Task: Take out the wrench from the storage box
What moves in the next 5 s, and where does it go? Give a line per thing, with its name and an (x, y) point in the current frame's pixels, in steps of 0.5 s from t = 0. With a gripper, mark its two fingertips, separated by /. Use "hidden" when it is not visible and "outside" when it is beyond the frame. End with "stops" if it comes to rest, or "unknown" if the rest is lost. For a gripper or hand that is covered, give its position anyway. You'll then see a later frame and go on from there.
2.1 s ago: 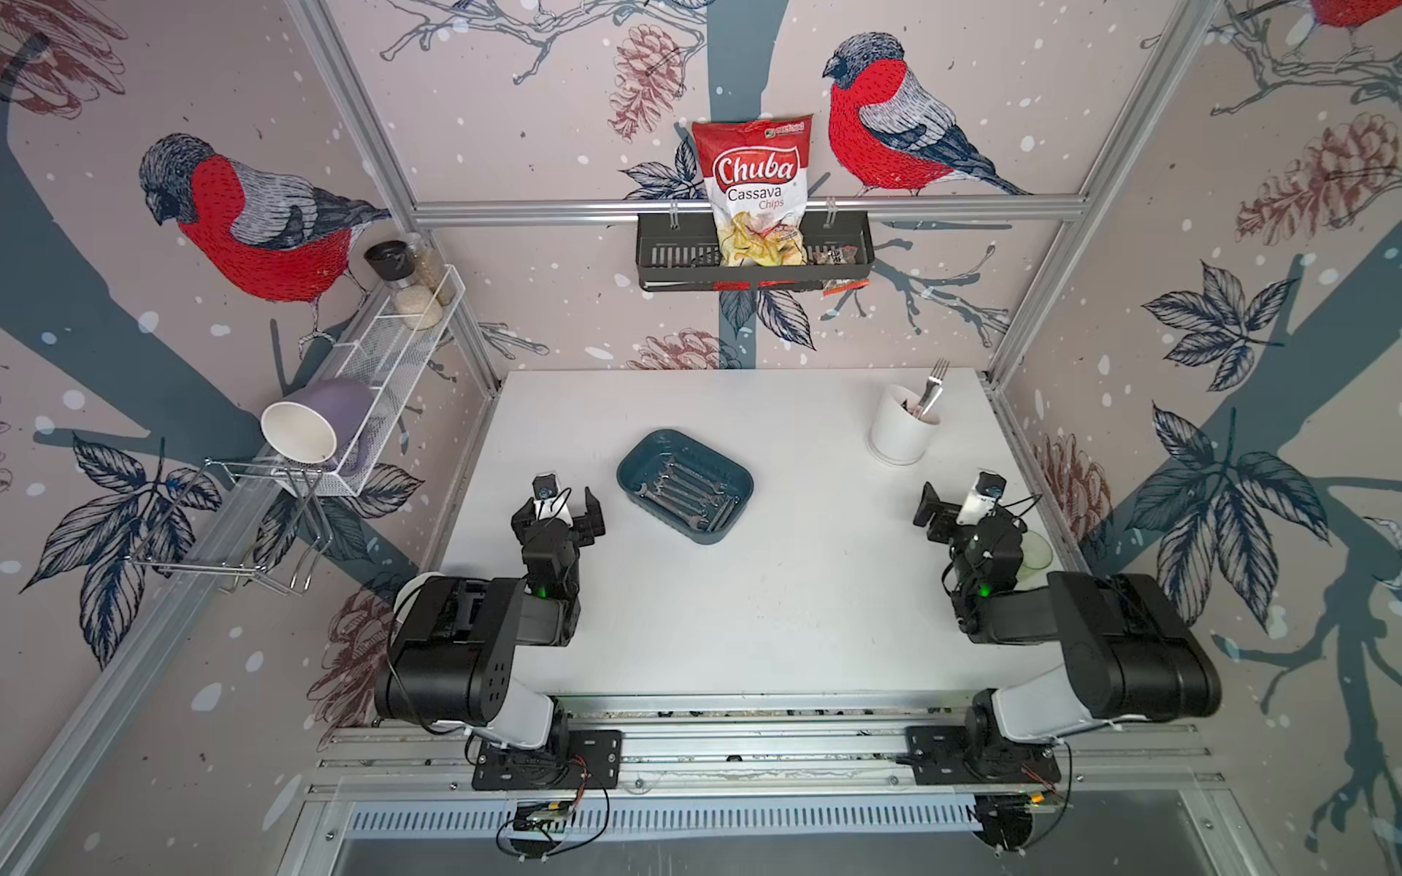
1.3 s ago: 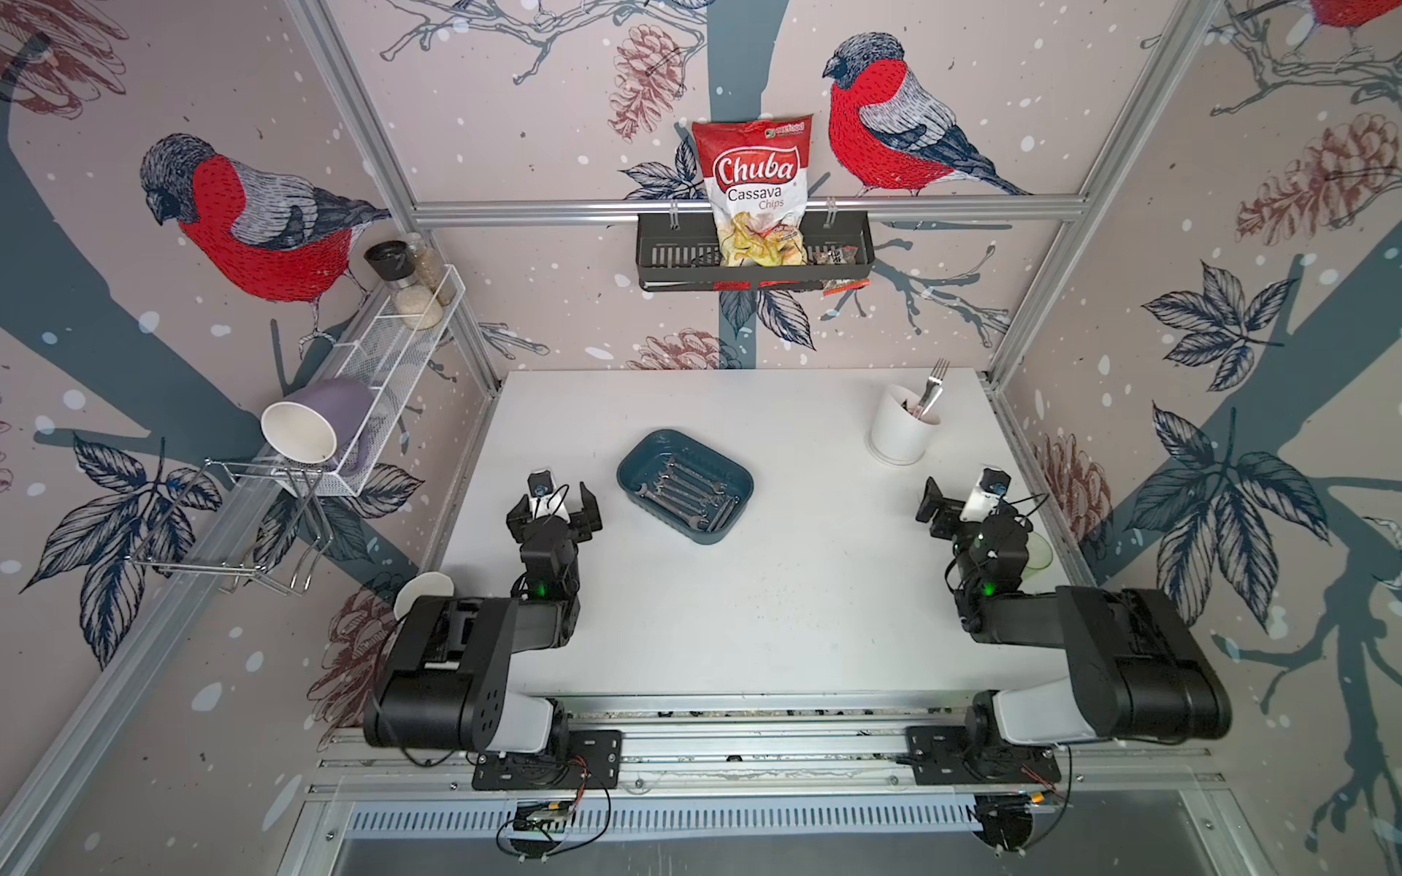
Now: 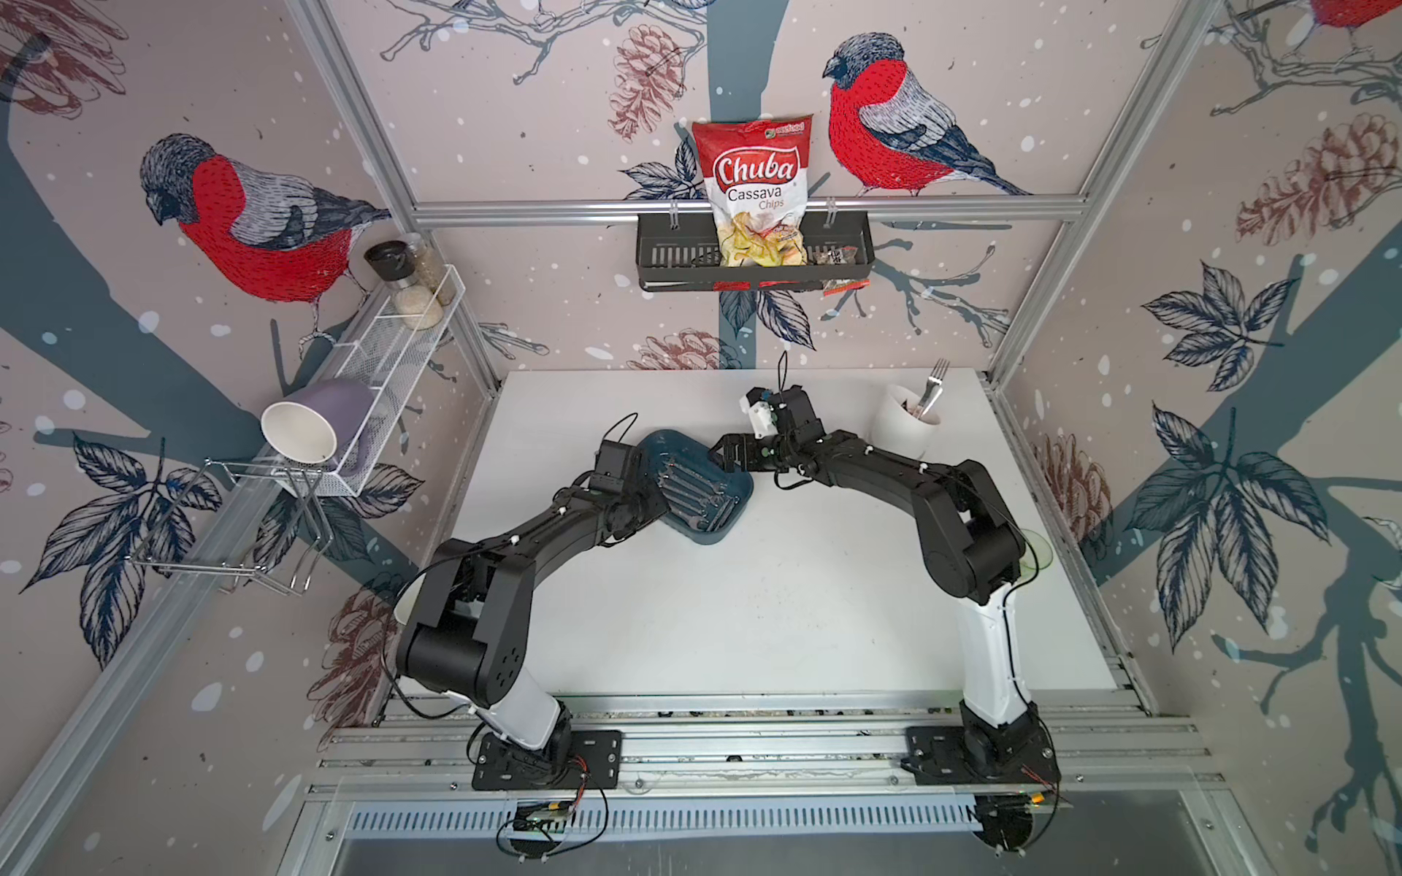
teal storage box: (690, 486) (705, 484) (711, 482) (719, 499) (729, 520) stops
large silver wrench: (675, 504) (688, 499) (693, 497) (703, 512) (713, 531) (714, 532) (714, 532) (714, 532) (714, 532) (712, 522) (690, 505)
small silver wrench: (683, 495) (699, 493) (704, 491) (713, 507) (722, 526) stops
medium silver wrench: (692, 486) (708, 486) (713, 484) (725, 501) (737, 522) stops
medium silver wrench: (701, 477) (716, 477) (724, 476) (736, 494) (750, 517) stops
robot's left gripper: (644, 514)/(666, 500) (664, 504)/(681, 496) (665, 503)/(682, 498) (670, 502)/(679, 500) (682, 531)/(695, 530) (688, 498)/(711, 498) (707, 524)/(724, 524) (697, 530)/(712, 528) (701, 526)/(711, 525) (706, 522)/(714, 521) (697, 493)/(706, 492)
robot's right gripper: (709, 455)/(745, 455) (721, 494)/(756, 495) (731, 507)/(766, 508) (748, 484)/(785, 488) (738, 498)/(774, 502) (752, 498)/(791, 504) (774, 498)/(813, 508) (781, 500)/(820, 512) stops

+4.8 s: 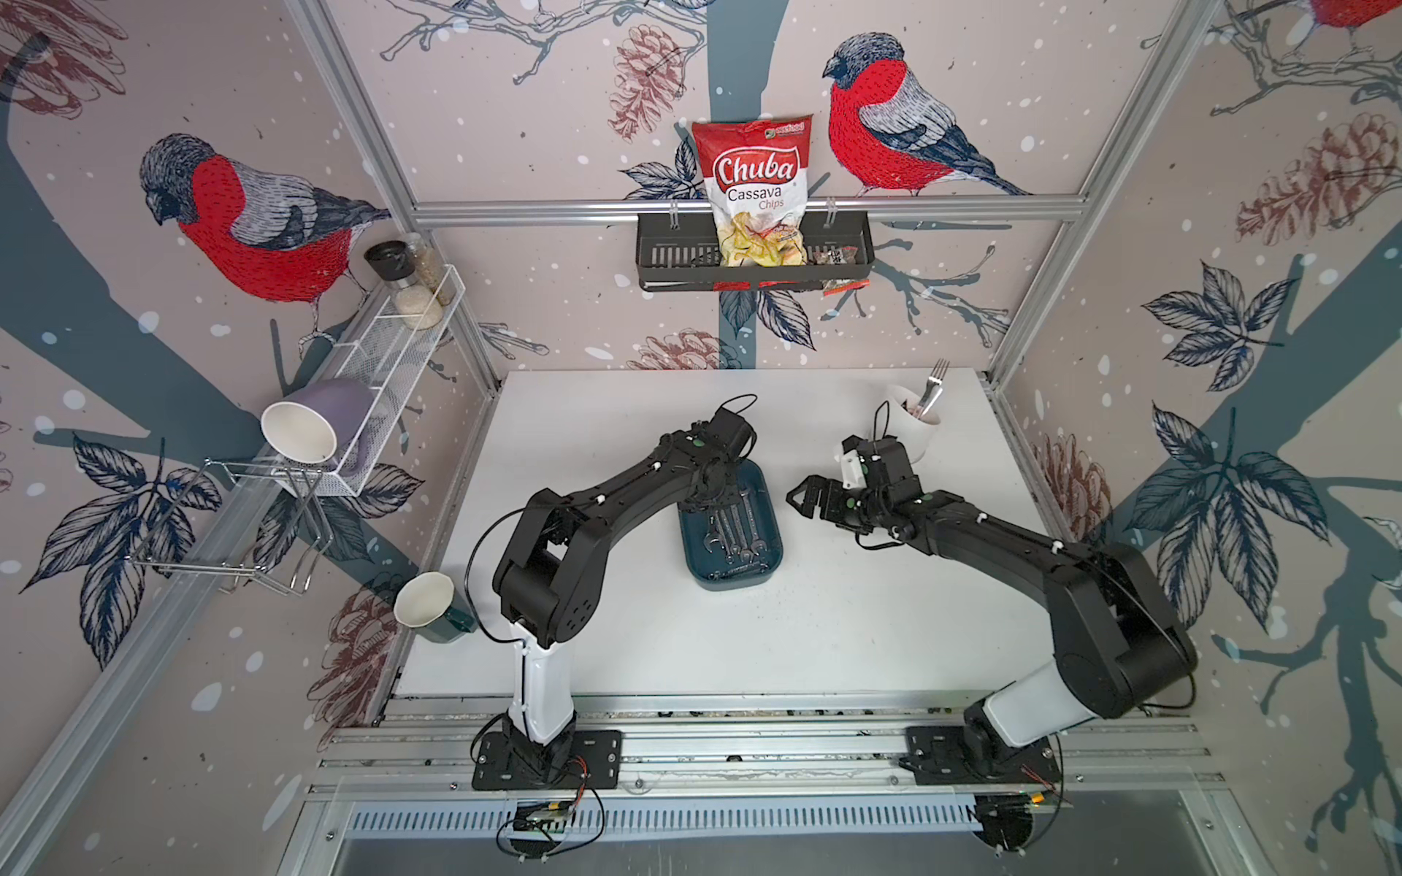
large silver wrench: (710, 510) (659, 497) (631, 534) stops
robot's left gripper: (707, 499)/(716, 498) (654, 488)/(663, 487) (627, 527)/(635, 525) (615, 529)/(641, 522) (594, 487)/(621, 476) stops
robot's right gripper: (788, 498)/(826, 511) (783, 491)/(821, 503) (732, 476)/(776, 480) (695, 518)/(733, 514) (696, 532)/(720, 529) (703, 530)/(722, 527) (704, 532)/(722, 530) (711, 534)/(724, 531) (715, 530)/(719, 529) (716, 498)/(723, 496) (711, 533)/(723, 530)

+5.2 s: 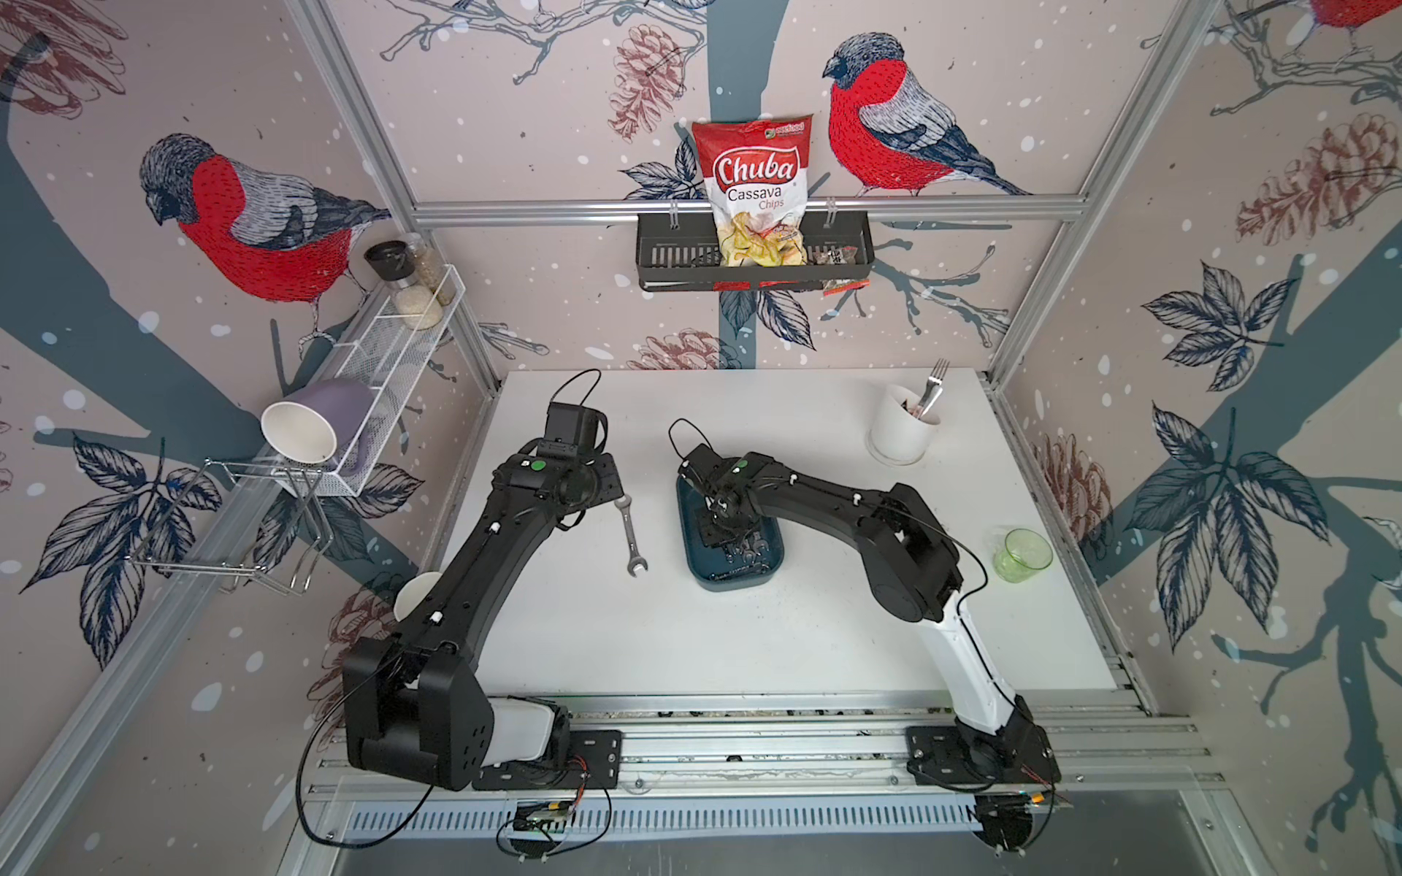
robot's right gripper: (712, 540)/(726, 536) (713, 539)/(718, 537) (710, 523)/(712, 522) (703, 527)/(717, 523) (697, 521)/(714, 516) (700, 515)/(706, 514) (708, 509)/(710, 508) (707, 527)/(718, 524) (706, 543)/(719, 538) stops

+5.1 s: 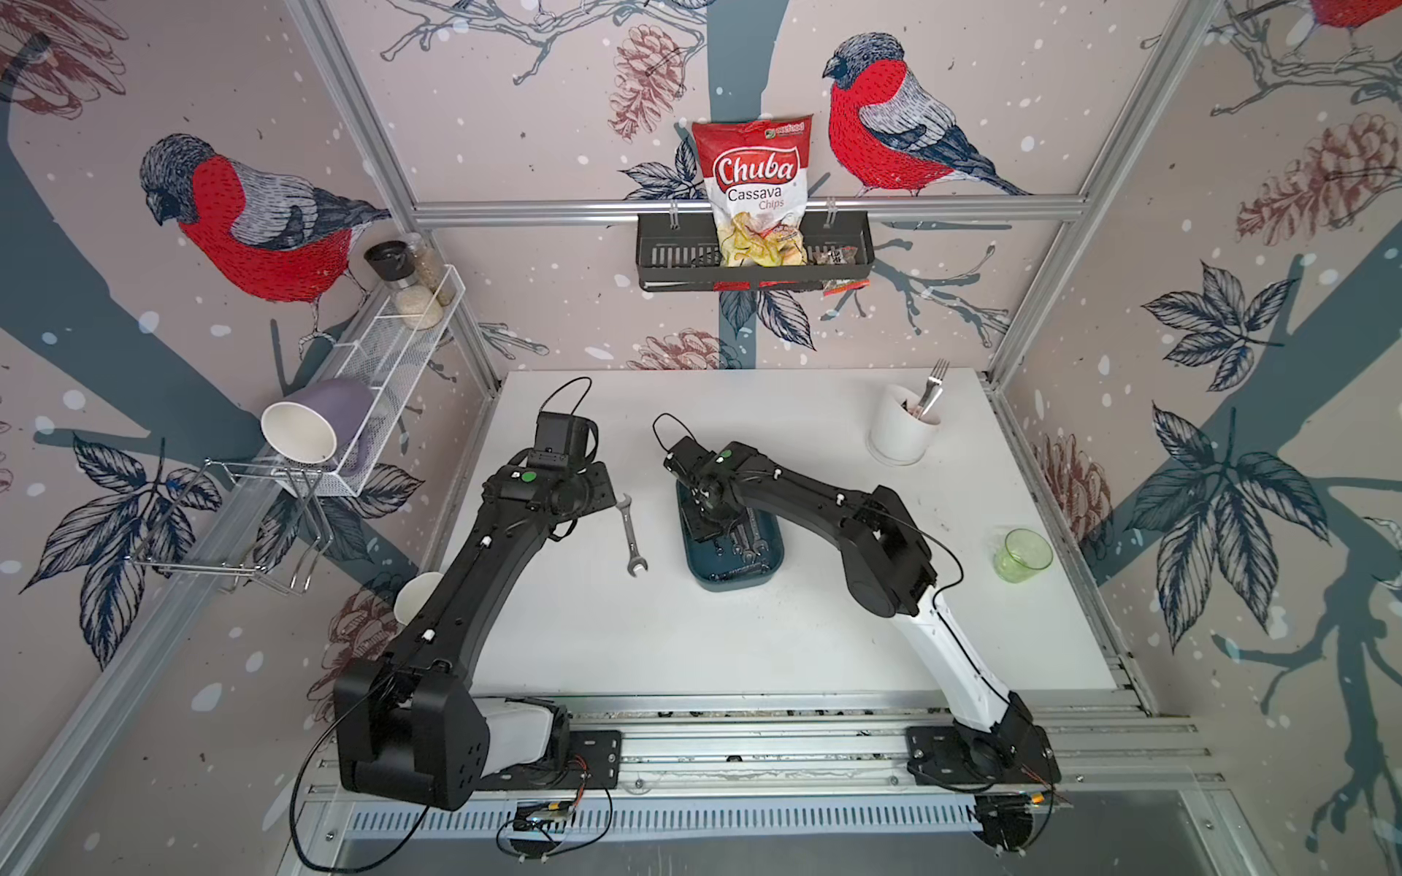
robot's left gripper: (578, 498)/(606, 488) (579, 497)/(608, 488) (687, 480)/(707, 479) (711, 508)/(730, 508) (710, 524)/(727, 525) (712, 530)/(721, 530) (710, 524)/(716, 525) (702, 505)/(708, 505) (706, 507)/(723, 508) (719, 525)/(736, 525) (723, 524)/(733, 524)
robot's right gripper: (707, 532)/(713, 530) (723, 503)/(726, 502) (769, 478)/(785, 477) (813, 503)/(839, 505) stops

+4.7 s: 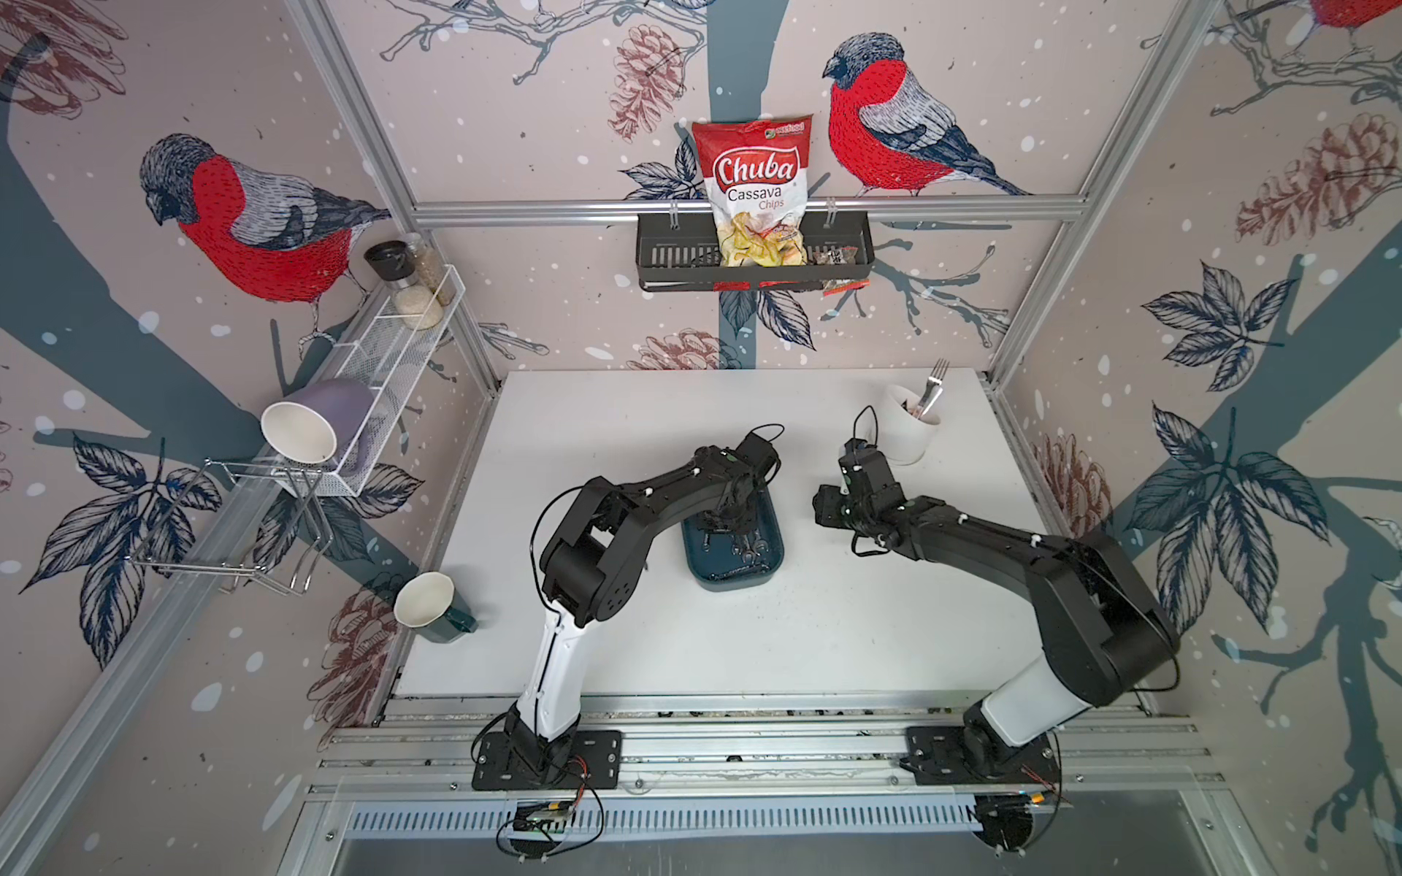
small silver wrench: (732, 528) (725, 526) (721, 510) (690, 520) (659, 529) stops
medium silver wrench: (743, 526) (743, 526) (743, 526) (743, 526) (743, 526) (743, 526) (743, 526) (743, 526) (739, 526) (733, 516) (764, 503)
robot's left gripper: (719, 527)/(736, 528) (724, 523)/(729, 523) (718, 504)/(724, 504) (647, 500)/(653, 499) (653, 528)/(658, 527) (640, 517)/(661, 511) (629, 501)/(655, 494) stops
robot's right gripper: (814, 501)/(839, 504) (816, 501)/(841, 505) (816, 501)/(841, 505) (815, 496)/(841, 499) (743, 484)/(771, 485) (718, 508)/(746, 508) (718, 520)/(746, 520) (726, 526)/(749, 526) (732, 523)/(742, 523) (728, 520)/(735, 519) (728, 481)/(736, 480)

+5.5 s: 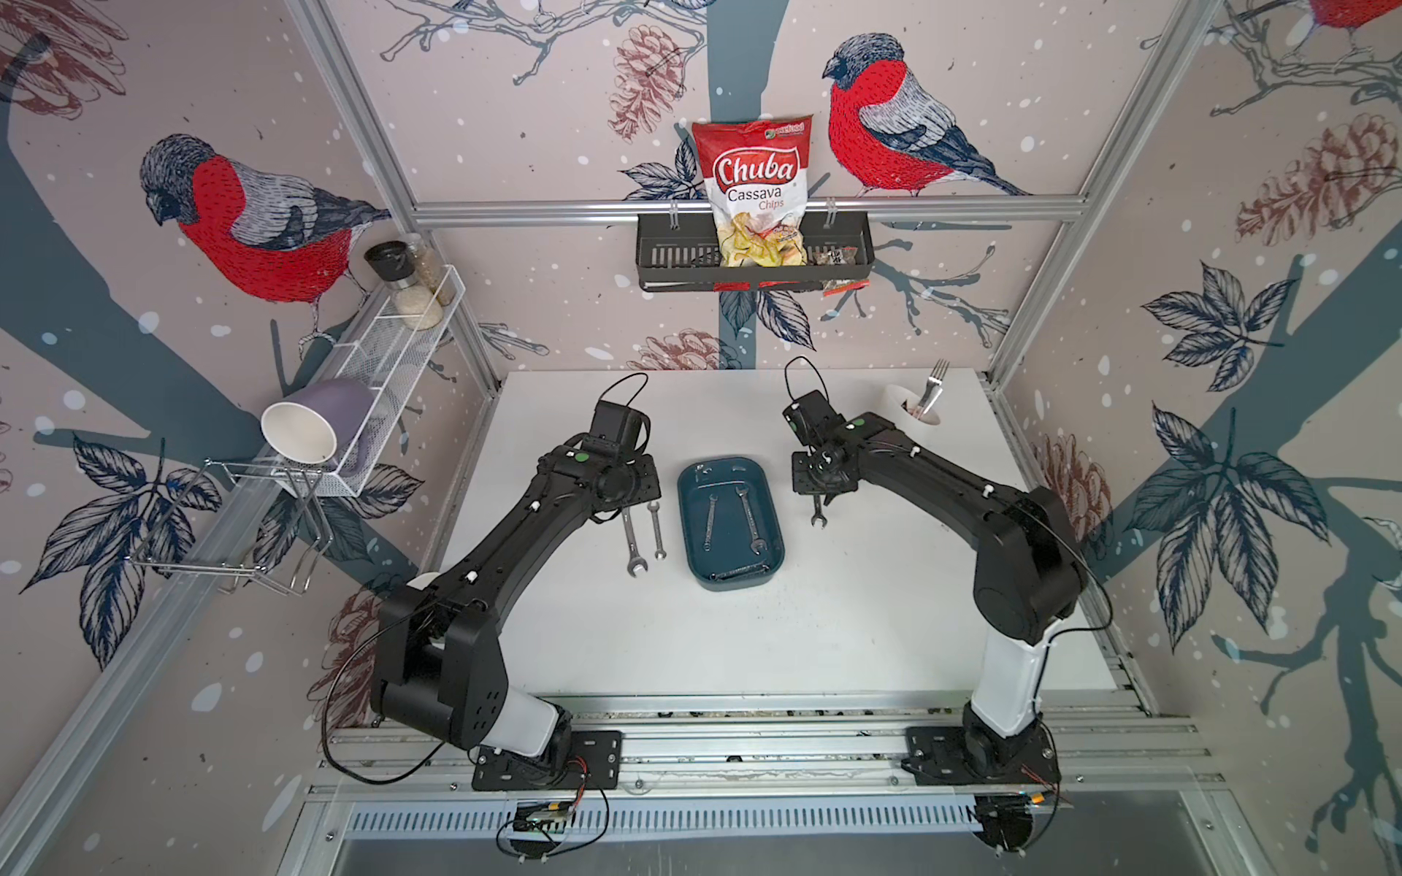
medium silver wrench: (815, 493) (823, 520) stops
medium silver wrench: (751, 519) (751, 519) (751, 519) (751, 519) (751, 519) (751, 519) (727, 519) (725, 517) (725, 517) (696, 498) (677, 486)
robot's left gripper: (628, 490)/(654, 483) (654, 481)/(680, 475) (706, 490)/(731, 487) (733, 510)/(752, 509) (737, 522)/(757, 522) (735, 525)/(756, 525) (716, 524)/(733, 525) (724, 514)/(740, 517) (728, 513)/(735, 515) (716, 473)/(722, 473) (665, 496)/(672, 495)
robot's right gripper: (810, 484)/(818, 484) (816, 516)/(824, 516) (815, 520)/(823, 520) (814, 522)/(831, 523) (818, 513)/(839, 515) stops

